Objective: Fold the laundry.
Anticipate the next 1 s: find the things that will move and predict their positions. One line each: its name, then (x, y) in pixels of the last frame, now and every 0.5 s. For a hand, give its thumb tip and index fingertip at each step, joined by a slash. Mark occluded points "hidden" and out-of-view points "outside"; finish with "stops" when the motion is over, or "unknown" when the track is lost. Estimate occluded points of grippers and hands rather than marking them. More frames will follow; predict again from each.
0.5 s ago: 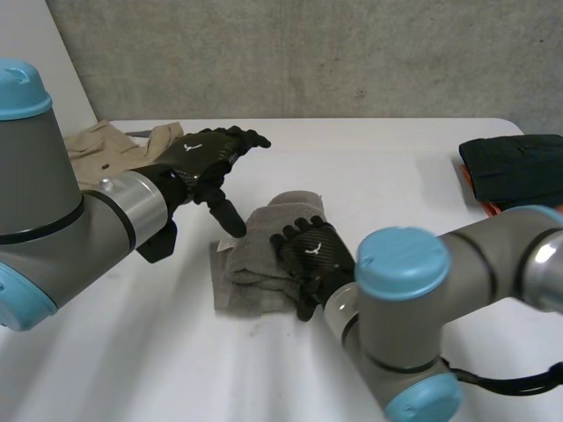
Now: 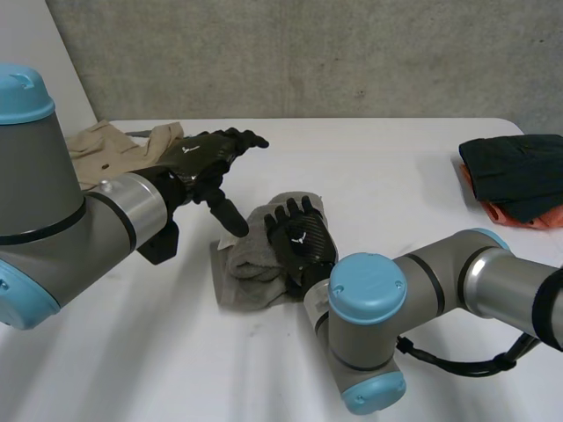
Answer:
grey towel: (271, 252) (372, 146) (491, 37)
left robot hand: (243, 232)/(266, 145) (244, 212)/(267, 119) (245, 188)/(268, 88)
right robot hand: (283, 277)/(268, 218) (307, 227)/(296, 178) outside

